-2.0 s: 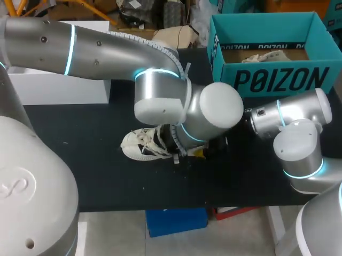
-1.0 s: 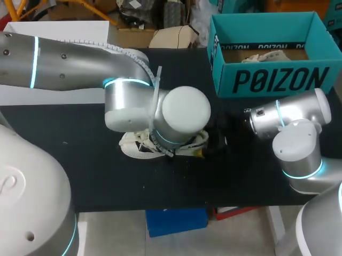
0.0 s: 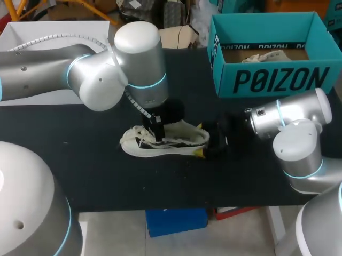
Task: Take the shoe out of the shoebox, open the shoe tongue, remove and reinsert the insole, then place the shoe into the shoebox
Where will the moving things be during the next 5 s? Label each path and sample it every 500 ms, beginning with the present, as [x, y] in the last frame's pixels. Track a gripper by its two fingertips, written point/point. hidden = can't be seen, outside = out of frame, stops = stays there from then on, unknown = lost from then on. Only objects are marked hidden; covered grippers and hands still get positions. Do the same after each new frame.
blue and white insole: hidden [169, 136] [170, 137] [171, 138] [171, 138] [173, 137] [178, 134] [188, 119] [196, 104] [194, 100] [183, 99]
robot's left gripper: [162, 142]/[162, 142] [159, 138]/[159, 138] [172, 135]/[172, 142] [175, 134]/[174, 145] [185, 130]/[184, 141] [193, 126]/[192, 136] [197, 130]/[196, 132] [207, 111]/[207, 113] [210, 92]/[210, 95] [206, 88]/[205, 91] [182, 78]/[182, 80]

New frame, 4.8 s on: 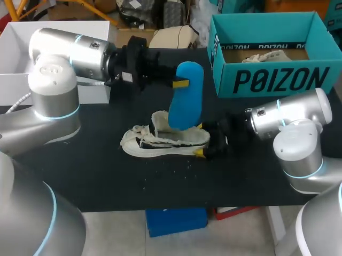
blue and white insole: [186, 97] [177, 102] [176, 91] [179, 84] stops
robot's left gripper: [190, 78]/[190, 80] [180, 79]/[180, 80] [176, 64]/[175, 66] [177, 57]/[176, 58] stops
robot's right gripper: [193, 153]/[193, 134] [193, 153]/[193, 134] [193, 153]/[193, 134] [193, 153]/[193, 135] [204, 154]/[201, 131] [209, 146]/[204, 124] [206, 140]/[203, 119] [202, 138]/[199, 117] [198, 139]/[195, 118] [190, 134]/[188, 112] [188, 137]/[186, 114]

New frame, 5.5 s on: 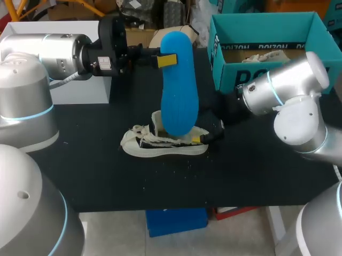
black and white canvas shoe: [165, 138] [165, 138] [165, 138] [165, 138] [165, 138] [165, 138] [165, 138] [165, 138] [165, 139] [165, 139] [165, 125]
robot's right gripper: [191, 141]/[189, 119] [195, 149]/[193, 127] [196, 153]/[195, 131] [206, 137]/[204, 119] [195, 127]/[193, 117] [185, 128]/[182, 117] [175, 131]/[173, 120] [171, 137]/[170, 126] [168, 134]/[168, 133] [168, 134]/[168, 133] [168, 121]/[168, 121]

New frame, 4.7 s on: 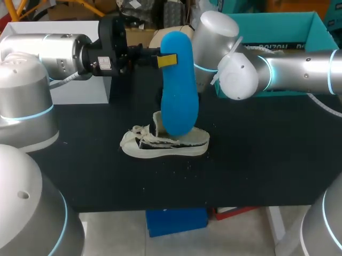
black and white canvas shoe: [165, 139] [166, 115] [172, 106] [172, 109] [173, 116] [173, 118] stops
robot's right gripper: [168, 134]/[168, 133] [171, 108]/[171, 108] [181, 99]/[181, 99] [183, 102]/[183, 102] [185, 113]/[185, 113] [181, 120]/[186, 121] [169, 116]/[192, 121] [171, 113]/[194, 118] [177, 109]/[196, 118] [187, 101]/[202, 113] [190, 99]/[202, 113]

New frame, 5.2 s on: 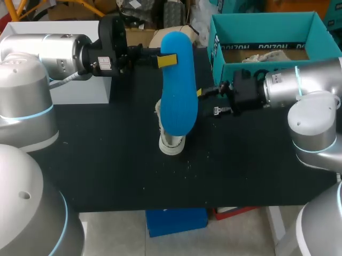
blue and white insole: [178, 84] [179, 79] [175, 73] [173, 100] [175, 112] [177, 124] [170, 134] [161, 129] [158, 117] [158, 115] [166, 117]
robot's left gripper: [177, 57]/[176, 58] [184, 61]/[183, 63] [185, 61]/[185, 64] [184, 101]/[183, 104] [176, 121]/[176, 123] [183, 147]/[183, 148] [168, 162]/[168, 162] [158, 156]/[157, 156] [157, 142]/[157, 142] [157, 139]/[157, 140] [163, 138]/[163, 139]

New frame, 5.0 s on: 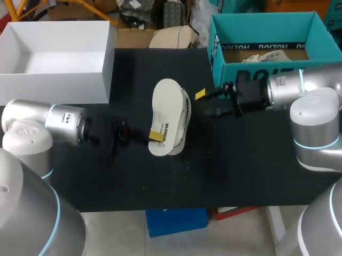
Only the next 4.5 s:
blue and white insole: [166, 117] [161, 105] [163, 105] [163, 105] [163, 105] [163, 105] [163, 107] stops
robot's left gripper: [163, 138]/[163, 139] [160, 127]/[160, 128] [161, 126]/[161, 127] [161, 126]/[161, 127] [161, 126]/[161, 127] [161, 126]/[161, 127] [154, 121]/[151, 129] [150, 100]/[135, 119] [165, 95]/[139, 111] [172, 103]/[139, 108]
robot's right gripper: [195, 98]/[204, 113] [195, 98]/[204, 113] [193, 93]/[198, 107] [183, 88]/[187, 103] [171, 93]/[175, 102] [164, 100]/[165, 102] stops

